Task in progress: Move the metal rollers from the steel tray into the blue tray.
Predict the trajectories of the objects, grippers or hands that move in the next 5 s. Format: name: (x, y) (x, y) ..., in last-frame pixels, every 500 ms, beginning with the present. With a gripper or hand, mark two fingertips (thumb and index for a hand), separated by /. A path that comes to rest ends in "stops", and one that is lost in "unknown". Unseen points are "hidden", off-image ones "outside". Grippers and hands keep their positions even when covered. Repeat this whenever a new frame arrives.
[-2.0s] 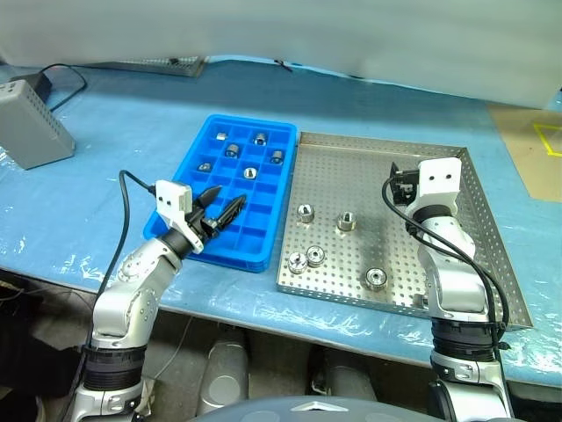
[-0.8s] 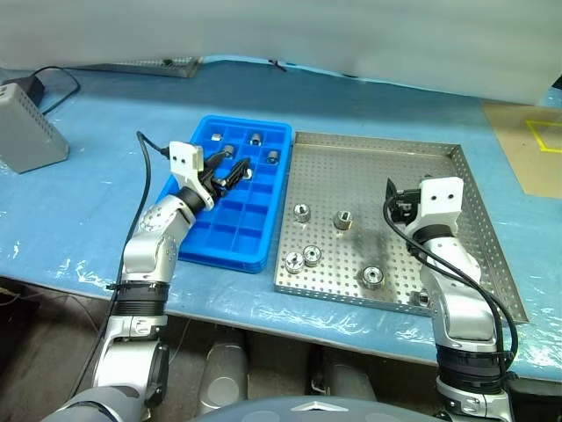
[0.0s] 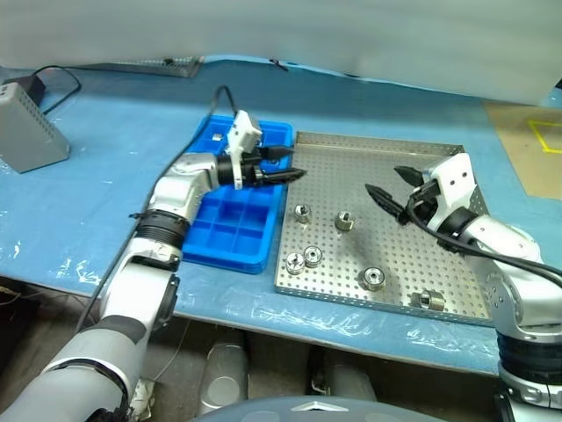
metal roller: (302, 214) (298, 214) (295, 216) (291, 220) (287, 222) (291, 191) (246, 164) (200, 176) (197, 193) (190, 197) hidden
metal roller: (344, 222) (340, 220) (335, 220) (332, 220) (328, 219) (327, 217) (335, 219) (357, 227) hidden hidden hidden
metal roller: (374, 279) (370, 276) (367, 274) (363, 273) (360, 271) (360, 272) (367, 275) (387, 285) (384, 282) (382, 280) (378, 279)
metal roller: (313, 257) (309, 256) (307, 256) (303, 256) (301, 255) (299, 257) (306, 256) (325, 259) (324, 257) (321, 256) (318, 256)
metal roller: (295, 263) (291, 264) (289, 264) (287, 265) (284, 264) (282, 265) (289, 263) (307, 264) (305, 262) (303, 262) (299, 262)
left gripper: (294, 150)/(306, 172) (315, 194)/(312, 219) (308, 204)/(300, 227) (295, 216)/(287, 235) (292, 217)/(285, 234) (298, 187)/(295, 203) (251, 159)/(255, 172) (206, 173)/(211, 181) (205, 188)/(211, 196) (206, 179)/(225, 194) (291, 152)/(301, 175)
right gripper: (365, 185)/(393, 168) (358, 223)/(386, 205) (360, 232)/(390, 215) (367, 235)/(398, 221) (369, 232)/(401, 219) (362, 218)/(394, 203) (313, 194)/(336, 172) (271, 197)/(286, 170) (275, 204)/(290, 179) (282, 205)/(299, 180) (305, 205)/(327, 184)

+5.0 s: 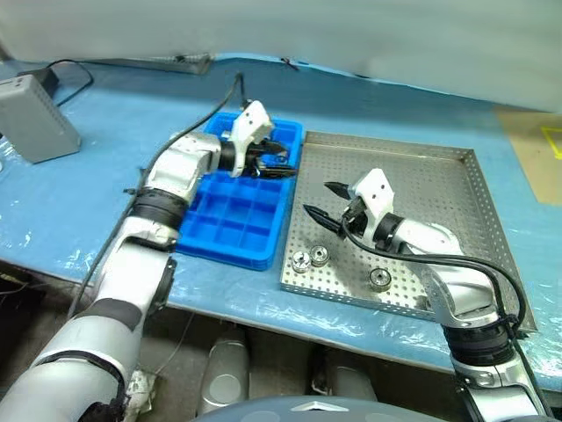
metal roller: hidden (170, 207) (168, 210) (168, 210) (167, 211) (167, 209) hidden hidden hidden (182, 203) (177, 207)
metal roller: hidden (333, 218) (331, 218) (332, 216) (329, 215) (303, 174) (257, 175) (223, 177) hidden hidden (213, 193)
metal roller: (379, 280) (365, 272) (364, 272) (364, 272) (363, 271) (364, 272) (373, 277) (380, 280) (380, 280) (375, 277) (371, 275)
metal roller: (319, 256) (304, 254) (303, 254) (303, 254) (302, 253) (303, 254) (312, 256) (320, 257) (319, 257) (314, 256) (310, 256)
metal roller: (300, 262) (288, 262) (286, 262) (286, 262) (284, 262) (285, 262) (294, 262) (301, 263) (301, 263) (297, 263) (292, 263)
left gripper: (287, 149)/(298, 171) (329, 189)/(334, 215) (334, 196)/(340, 221) (335, 208)/(343, 231) (332, 208)/(335, 224) (308, 170)/(313, 183) (262, 171)/(267, 182) (227, 173)/(232, 183) (249, 170)/(255, 186) (291, 186)/(293, 210) (362, 224)/(356, 252)
right gripper: (303, 205)/(324, 184) (334, 213)/(359, 193) (342, 215)/(370, 196) (343, 211)/(373, 195) (342, 214)/(372, 198) (331, 205)/(358, 188) (311, 203)/(333, 184) (295, 202)/(314, 180) (315, 203)/(336, 181) (341, 228)/(364, 205) (393, 225)/(425, 208)

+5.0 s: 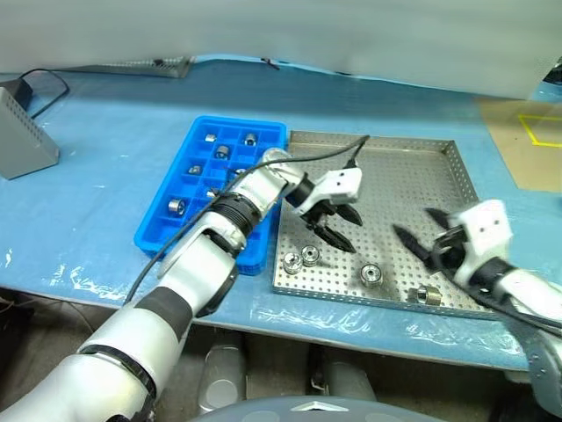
metal roller: (177, 207) (166, 212) (163, 215) (161, 216) stops
metal roller: (213, 193) (202, 198) (199, 199) (198, 200) stops
metal roller: (371, 275) (362, 272) (360, 272) (363, 267) (365, 268) (359, 266) (358, 266) (364, 266) (362, 263) (361, 261) (360, 236)
metal roller: (310, 256) (302, 254) (300, 255) stops
metal roller: (292, 263) (284, 263) (284, 264) (282, 265) stops
left gripper: (362, 224)/(356, 252) (369, 249)/(361, 276) (365, 258)/(356, 283) (360, 258)/(354, 277) (360, 257)/(354, 276) (361, 245)/(355, 280) (363, 251)/(357, 284) (364, 244)/(360, 279) (366, 250)/(362, 273) (365, 252)/(362, 270) (364, 226)/(363, 244)
right gripper: (393, 225)/(425, 208) (406, 242)/(443, 230) (388, 271)/(421, 256) (392, 267)/(427, 253) (392, 274)/(426, 260) (391, 272)/(425, 257) (394, 279)/(429, 264) (393, 279)/(426, 264) (395, 280)/(428, 266) (396, 282)/(430, 267) (385, 263)/(419, 247)

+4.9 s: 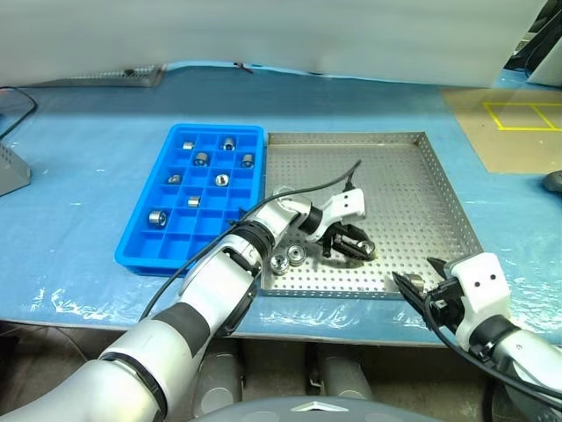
metal roller: (157, 218) (160, 216) hidden (209, 193) (208, 194) hidden hidden hidden hidden hidden hidden
metal roller: (193, 201) hidden hidden (244, 185) (243, 186) hidden hidden hidden hidden hidden hidden
metal roller: (366, 250) (335, 179) (237, 185) (215, 210) (220, 223) (216, 226) (204, 230) (200, 231) stops
metal roller: (296, 255) (296, 254) (323, 258) (331, 257) (332, 257) (327, 257) (318, 255) (314, 254) (315, 252) (325, 251) (346, 223)
metal roller: (278, 265) (279, 264) (305, 264) (313, 262) (313, 262) (308, 262) (300, 261) (297, 261) (298, 260) (307, 259) (333, 218)
left gripper: (370, 240)/(369, 258) (339, 172)/(340, 187) (239, 177)/(246, 188) (214, 202)/(225, 214) (209, 198)/(223, 218) (272, 197)/(279, 223) (287, 207)/(290, 234) (280, 210)/(279, 238) (278, 208)/(279, 237) (278, 208)/(281, 237) (289, 204)/(292, 230)
right gripper: (392, 272)/(427, 258) (359, 229)/(385, 205) (300, 210)/(313, 181) (294, 223)/(302, 192) (295, 226)/(303, 196) (318, 241)/(328, 209) (317, 260)/(326, 229) (310, 266)/(317, 238) (311, 262)/(318, 242) (320, 261)/(329, 244) (337, 253)/(346, 241)

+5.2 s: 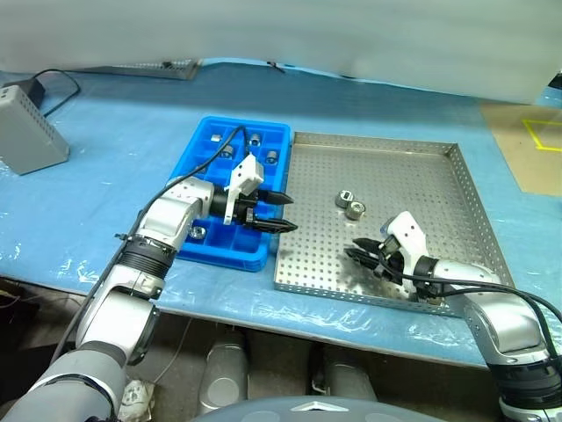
metal roller: hidden hidden hidden (220, 99) (329, 229) (370, 250) hidden hidden hidden (455, 209) (460, 206)
metal roller: (355, 210) (353, 210) (355, 209) (353, 207) (354, 208) (352, 212) (341, 223) (344, 221) (344, 211) (334, 218) (336, 219)
metal roller: (344, 199) (342, 199) (342, 200) (339, 201) (336, 196) (330, 199) (319, 211) (326, 206) (326, 197) (313, 207) (316, 209)
left gripper: (294, 201)/(298, 228) (302, 181)/(312, 205) (297, 172)/(312, 195) (297, 172)/(311, 194) (305, 171)/(316, 196) (326, 171)/(327, 204) (323, 179)/(316, 215) (328, 181)/(319, 220) (312, 185)/(307, 222) (325, 168)/(314, 209) (328, 177)/(318, 216)
right gripper: (344, 250)/(353, 240) (345, 208)/(373, 194) (334, 202)/(354, 195) (332, 205)/(346, 199) (331, 206)/(346, 197) (327, 212)/(341, 199) (315, 225)/(332, 212) (319, 221)/(336, 208) (319, 213)/(336, 200) (308, 224)/(326, 208) (311, 225)/(328, 210)
human hand: outside (160, 193)/(173, 191) (169, 193)/(189, 177) (202, 116)/(245, 98) (218, 135)/(294, 49) outside outside outside outside outside outside

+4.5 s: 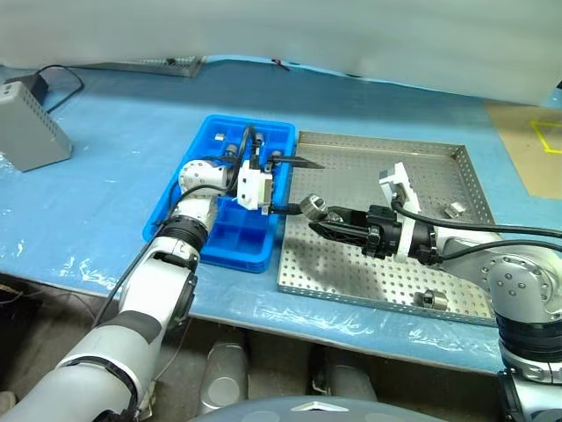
metal roller: (455, 209) (460, 206) (465, 202) stops
metal roller: (334, 218) (336, 219) (338, 220) (338, 222) (342, 217) (345, 214) (351, 209) (355, 202) (336, 204) (325, 204) (326, 206)
metal roller: (313, 207) (316, 209) (318, 210) (318, 211) (321, 207) (326, 202) (315, 174) (282, 138) (207, 145) (180, 177) hidden
left gripper: (325, 168)/(314, 209) (328, 177)/(318, 216) (331, 185)/(321, 224) (328, 199)/(320, 223) (329, 198)/(322, 217) (332, 193)/(326, 212) (318, 165)/(317, 184) (282, 131)/(286, 147) (207, 143)/(217, 149) (182, 174)/(192, 180) (184, 185)/(198, 191)
right gripper: (308, 224)/(326, 208) (311, 225)/(328, 210) (315, 226)/(331, 211) (315, 226)/(331, 211) (319, 220)/(335, 207) (322, 219)/(338, 204) (328, 213)/(343, 198) (333, 203)/(345, 191) (315, 204)/(328, 193) (304, 205)/(317, 192) (305, 208)/(318, 196)

